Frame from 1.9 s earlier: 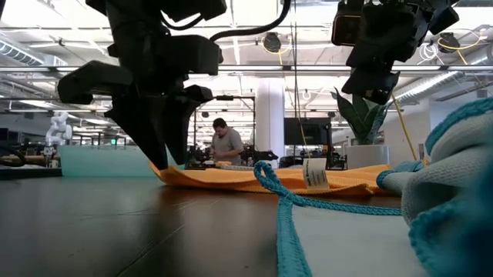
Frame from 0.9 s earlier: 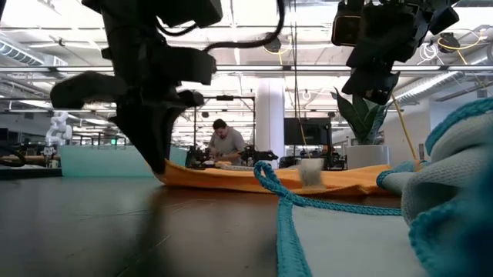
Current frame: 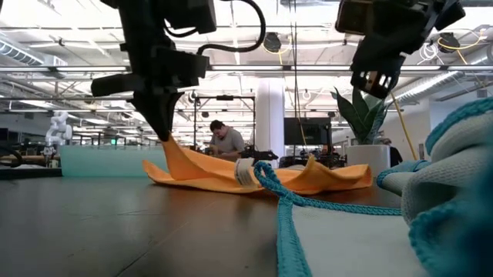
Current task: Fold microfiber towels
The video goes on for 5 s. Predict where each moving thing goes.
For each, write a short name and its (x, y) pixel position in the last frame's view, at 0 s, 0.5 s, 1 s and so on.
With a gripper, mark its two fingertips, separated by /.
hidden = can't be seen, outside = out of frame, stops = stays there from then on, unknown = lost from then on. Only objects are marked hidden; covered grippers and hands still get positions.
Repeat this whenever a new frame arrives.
orange microfiber towel: (254, 174) (254, 174) (254, 174) (254, 174) (254, 174) (253, 174) (252, 174) (248, 175) (244, 176) (239, 176) (236, 176)
robot's left gripper: (167, 140)/(166, 140) (169, 140)/(168, 140) (164, 140)/(162, 141) (163, 140)/(162, 141) (163, 141)/(163, 141) (164, 140)/(161, 141) (165, 140)/(162, 141) (168, 119)/(167, 119) (154, 135)/(152, 136) (145, 142)/(138, 143) (126, 139)/(112, 141)
robot's right gripper: (356, 61)/(355, 66) (350, 126)/(350, 127) (350, 114)/(345, 123) (323, 148)/(307, 157) (331, 141)/(313, 156) (326, 167)/(311, 176) (283, 156)/(283, 156) (249, 104)/(249, 104) (236, 125)/(236, 125) (230, 150)/(228, 162) (246, 163)/(242, 176)

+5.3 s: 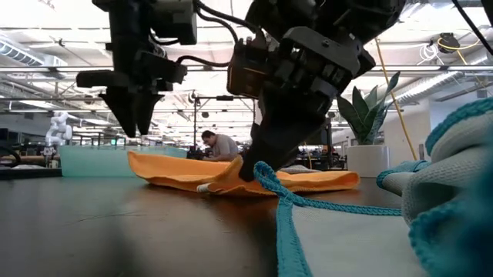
robot's left gripper: (144, 135)/(132, 138) (162, 134)/(154, 137) (184, 134)/(187, 131) (183, 155)/(189, 148) (189, 158)/(198, 153) (195, 177)/(207, 171) (197, 175)/(205, 170) (201, 172)/(202, 171) (193, 162)/(194, 162) (190, 165)/(194, 164) (179, 156)/(182, 155)
robot's right gripper: (246, 177)/(244, 187) (237, 132)/(236, 148) (254, 135)/(253, 148) (262, 143)/(265, 154) (281, 78)/(285, 85) (306, 19)/(308, 27) (316, 29)/(318, 35) (316, 29)/(318, 35) (314, 27)/(317, 34) (314, 26)/(317, 33) (302, 67)/(303, 71)

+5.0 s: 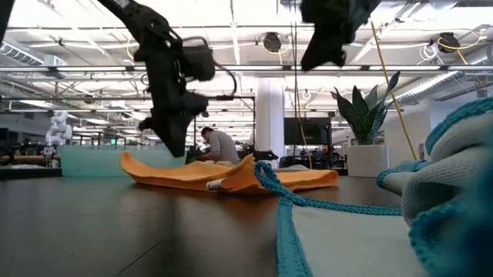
orange microfiber towel: (226, 177) (226, 177) (231, 177) (253, 179) (259, 179) (260, 179) (252, 179) (248, 179) (248, 179) (246, 179) (250, 178)
robot's left gripper: (179, 156)/(182, 155) (183, 106)/(186, 105) (184, 106)/(187, 105) (197, 110)/(200, 107) (207, 153)/(211, 151) (184, 188)/(188, 189) (181, 171)/(184, 171) (178, 151)/(182, 150) stops
robot's right gripper: (302, 67)/(303, 71) (239, 115)/(239, 115) (250, 192)/(250, 192) (367, 186)/(367, 186) (346, 129)/(346, 129) (337, 91)/(337, 91) (341, 113)/(341, 113) (336, 129)/(340, 139) (338, 158)/(343, 169) (323, 169)/(328, 181) (332, 179)/(332, 180)

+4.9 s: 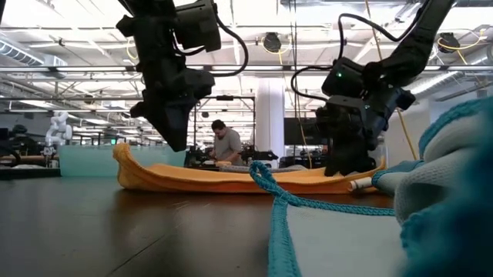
orange microfiber towel: (246, 179) (266, 173) (273, 170) (250, 167) (210, 167) (169, 170) (164, 171) stops
robot's left gripper: (178, 151)/(182, 149) (174, 149)/(178, 147) (168, 87)/(171, 83) (122, 73)/(125, 70) (109, 91)/(111, 90) (103, 97)/(105, 96) (101, 97)/(103, 96) (93, 155)/(95, 152) (97, 160)/(101, 157) (92, 169)/(96, 166) (110, 177)/(114, 174)
robot's right gripper: (327, 176)/(329, 180) (346, 162)/(346, 162) (319, 142)/(319, 142) (258, 104)/(258, 104) (171, 106)/(171, 106) (132, 125)/(133, 126) (121, 89)/(129, 115) (173, 21)/(177, 50) (194, 4)/(196, 33) (213, 37)/(217, 63) (222, 51)/(227, 78)

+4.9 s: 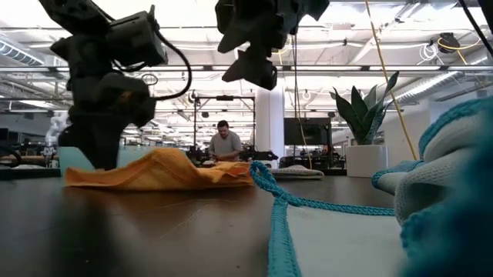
orange microfiber towel: (161, 172) (163, 172) (140, 170) (131, 169) (129, 170) (104, 171) (89, 171) (90, 171) (134, 169) (166, 170) (162, 173)
robot's left gripper: (107, 178)/(111, 174) (113, 177)/(116, 175) (90, 142)/(90, 142) (78, 142)/(79, 142) (75, 143)/(76, 143) (50, 138)/(51, 136) (28, 134)/(29, 133) (51, 136)/(52, 135) (63, 137)/(64, 136) (116, 141)/(117, 140) (91, 168)/(92, 166)
robot's right gripper: (222, 51)/(227, 77) (223, 52)/(227, 78) (225, 56)/(230, 82) (196, 100)/(200, 109) (184, 186)/(184, 186) (229, 187)/(229, 187) (189, 104)/(189, 104) (161, 156)/(161, 156) (210, 191)/(210, 191) (235, 173)/(235, 173) (238, 174)/(238, 174)

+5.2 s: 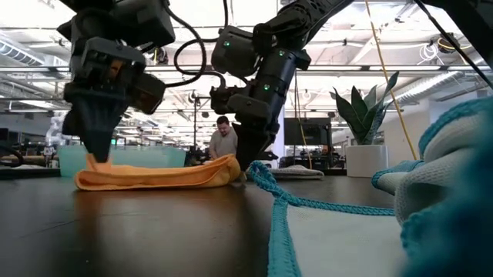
orange microfiber towel: (158, 175) (158, 174) (158, 174) (158, 174) (157, 175) (151, 175) (151, 175) (158, 176) (176, 176) (243, 178) (243, 178)
robot's left gripper: (101, 163)/(101, 161) (101, 150)/(101, 149) (92, 154)/(96, 146) (115, 142)/(132, 132) (136, 95)/(153, 81) (137, 95)/(153, 82) (137, 95)/(153, 82) (137, 95)/(153, 82) (137, 95)/(153, 82) (136, 95)/(152, 82) (145, 108)/(158, 96)
robot's right gripper: (240, 175)/(240, 175) (238, 153)/(238, 153) (237, 134)/(237, 134) (229, 129)/(229, 129) (230, 161)/(230, 161) (201, 136)/(201, 136) (209, 149)/(209, 149) (214, 170)/(214, 170) (258, 200)/(258, 200) (295, 166)/(295, 166) (261, 94)/(261, 99)

